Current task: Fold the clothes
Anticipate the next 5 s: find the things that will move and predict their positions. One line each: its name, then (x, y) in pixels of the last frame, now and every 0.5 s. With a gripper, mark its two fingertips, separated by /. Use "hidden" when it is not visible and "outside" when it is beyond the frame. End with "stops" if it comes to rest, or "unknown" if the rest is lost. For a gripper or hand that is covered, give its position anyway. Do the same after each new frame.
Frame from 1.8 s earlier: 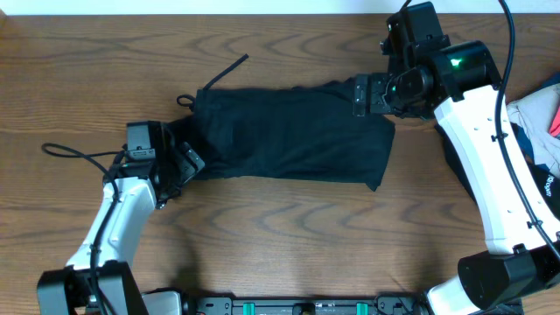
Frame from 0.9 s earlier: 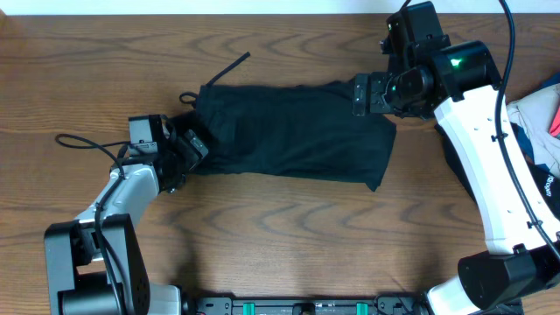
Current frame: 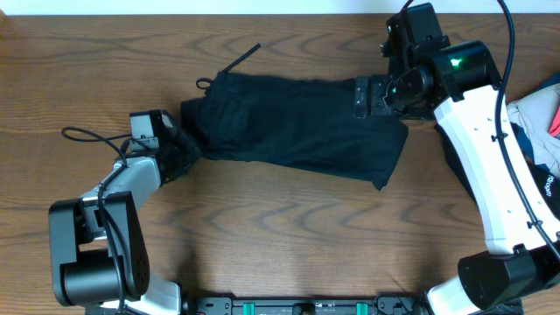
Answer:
dark drawstring pants: (297, 124) (298, 124) (286, 123) (273, 122) (255, 117) (217, 100) (195, 90) (201, 95) (206, 97) (210, 100) (212, 103)
robot's left gripper: (194, 152)/(202, 143) (199, 149)/(199, 148) (181, 115)/(182, 115) (170, 108)/(171, 108) (151, 82)/(152, 81) (123, 43)/(124, 42) outside outside outside outside outside
robot's right gripper: (357, 105)/(406, 108) (358, 106)/(406, 109) (339, 120)/(384, 124) (266, 125)/(305, 130) (276, 135)/(310, 130) (266, 170)/(292, 142) (240, 204)/(259, 165) (211, 188)/(220, 170) (169, 208)/(177, 191) (132, 209)/(144, 187) (126, 197)/(138, 178)

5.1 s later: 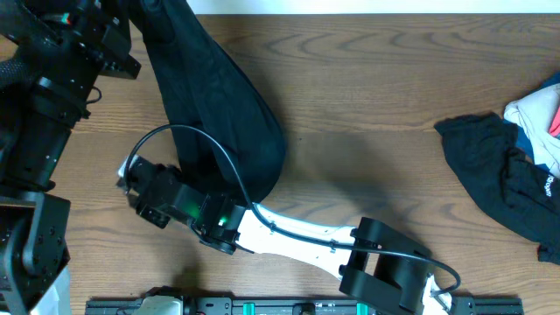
dark drawstring pants: (213, 103) (227, 88) (224, 77) (247, 61) (267, 40) (277, 70) (287, 99) (265, 98) (255, 100) stops
robot's left gripper: outside outside outside outside outside (194, 40)/(196, 40) (190, 42)/(191, 42) (134, 41)/(136, 40) (122, 43)/(123, 42) stops
robot's right gripper: (131, 189)/(145, 171) (203, 137)/(218, 126) (253, 137)/(263, 130) (300, 118)/(311, 113) (366, 94)/(378, 91) (414, 75)/(429, 75) (412, 80)/(428, 80) (399, 79)/(417, 80) (347, 102)/(381, 105) (323, 94)/(352, 114) (321, 97)/(344, 122)

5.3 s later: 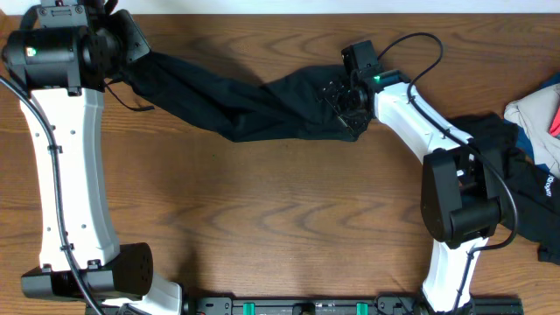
dark drawstring pants: (254, 101) (254, 99) (263, 89) (278, 73) (291, 104) (292, 86) (287, 72) (285, 81) (280, 105) (275, 129) (275, 129)
robot's left gripper: (122, 44)/(123, 44) (122, 45)/(123, 44) (130, 30)/(131, 29) (90, 59)/(91, 59) (105, 105)/(107, 105) (121, 72)/(122, 72) (129, 8)/(130, 8) (156, 56)/(157, 55) (156, 99)/(163, 97) (135, 121)/(180, 109) (178, 120)/(220, 110)
robot's right gripper: (319, 99)/(341, 125) (333, 107)/(333, 107) (362, 75)/(362, 75) (413, 60)/(414, 60) (428, 92)/(429, 93) (423, 81)/(423, 81) (394, 22)/(394, 22) (384, 62)/(385, 62) (376, 96)/(409, 110) (375, 108)/(413, 123) (371, 112)/(412, 127)

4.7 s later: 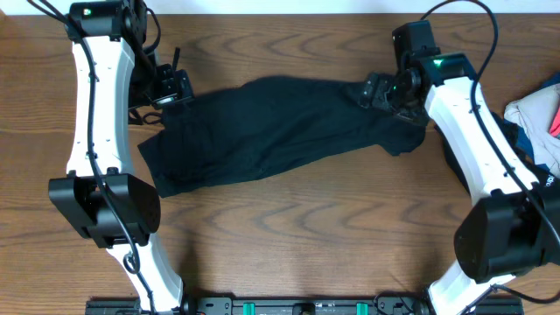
dark drawstring pants: (275, 129) (275, 129) (275, 129) (275, 129) (275, 129) (277, 129) (283, 129) (297, 128) (299, 129) (284, 132) (272, 135)
robot's left gripper: (144, 121)/(188, 107) (193, 123)/(234, 116) (206, 139)/(243, 132) (208, 137)/(245, 130) (211, 134)/(247, 127) (214, 151)/(249, 143) (216, 153)/(250, 146) (218, 154)/(252, 147) (206, 159)/(242, 151) (186, 160)/(222, 150) (170, 164)/(207, 153)
robot's right gripper: (365, 99)/(404, 114) (381, 116)/(422, 133) (388, 142)/(393, 143) (381, 144)/(381, 144) (388, 143)/(388, 143) (395, 143)/(395, 143) (408, 139)/(408, 139) (445, 134)/(445, 134) (489, 132)/(493, 132) (459, 101)/(469, 101) (338, 101)/(348, 97)

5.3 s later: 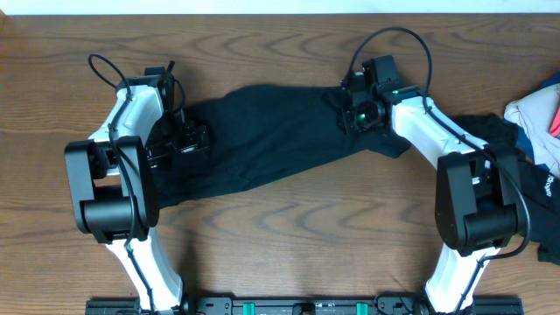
dark drawstring pants: (269, 136) (276, 138) (297, 143) (297, 144) (297, 144) (297, 144) (297, 144) (302, 141) (308, 138) (312, 136) (313, 135)
robot's left gripper: (169, 166)/(206, 154) (171, 166)/(207, 154) (152, 170)/(188, 156) (157, 172)/(193, 157) stops
robot's right gripper: (341, 123)/(350, 122) (371, 127)/(384, 126) (414, 130)/(427, 130) (417, 117)/(451, 122) (421, 109)/(466, 112) (410, 121)/(449, 118) (403, 138)/(438, 138) (403, 138)/(418, 140) (412, 133)/(413, 133) (450, 108)/(452, 109) (441, 101)/(442, 102)

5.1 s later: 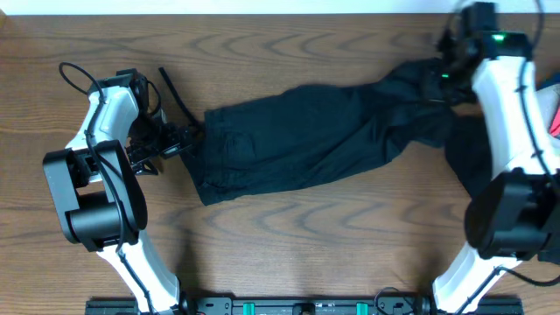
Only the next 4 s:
dark drawstring pants: (313, 135) (278, 142) (262, 149) stops
robot's left gripper: (158, 171)/(194, 155) (159, 171)/(194, 155) (159, 171)/(194, 155) (159, 171)/(194, 155) (159, 171)/(194, 155) (159, 171)/(194, 155) (159, 171)/(194, 155) (156, 165)/(191, 149) (144, 166)/(178, 145)
robot's right gripper: (428, 97)/(430, 98) (350, 103)/(354, 102) (298, 130)/(323, 120) (295, 111)/(321, 104) (336, 100)/(363, 99) (309, 129)/(329, 128) (280, 150)/(300, 147) (283, 142)/(305, 139) (291, 141)/(316, 139)

